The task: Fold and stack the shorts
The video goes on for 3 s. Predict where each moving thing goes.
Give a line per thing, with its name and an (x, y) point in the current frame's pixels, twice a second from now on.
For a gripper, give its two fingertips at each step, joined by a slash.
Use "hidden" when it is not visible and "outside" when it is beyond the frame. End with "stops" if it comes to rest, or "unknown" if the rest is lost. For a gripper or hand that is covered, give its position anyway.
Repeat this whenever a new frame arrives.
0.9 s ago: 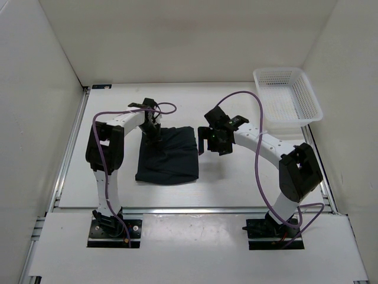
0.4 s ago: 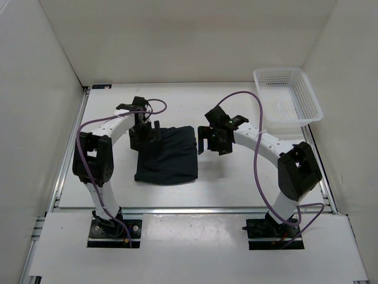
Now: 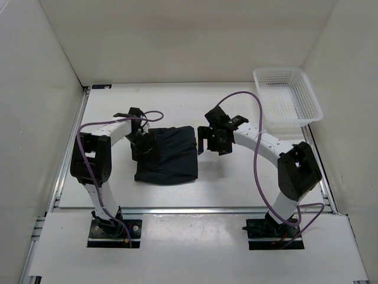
robot's left gripper: (147, 163)/(159, 159) (154, 159)/(154, 159) (151, 146)/(151, 146) (151, 144)/(151, 144) (157, 139)/(157, 139) (139, 165)/(154, 158) (147, 142)/(150, 140)
robot's right gripper: (200, 153)/(218, 154) (198, 154)/(217, 155) (188, 153)/(203, 156) (191, 152)/(191, 152) (200, 152)/(201, 152) (195, 153)/(210, 155) (204, 147)/(220, 147)

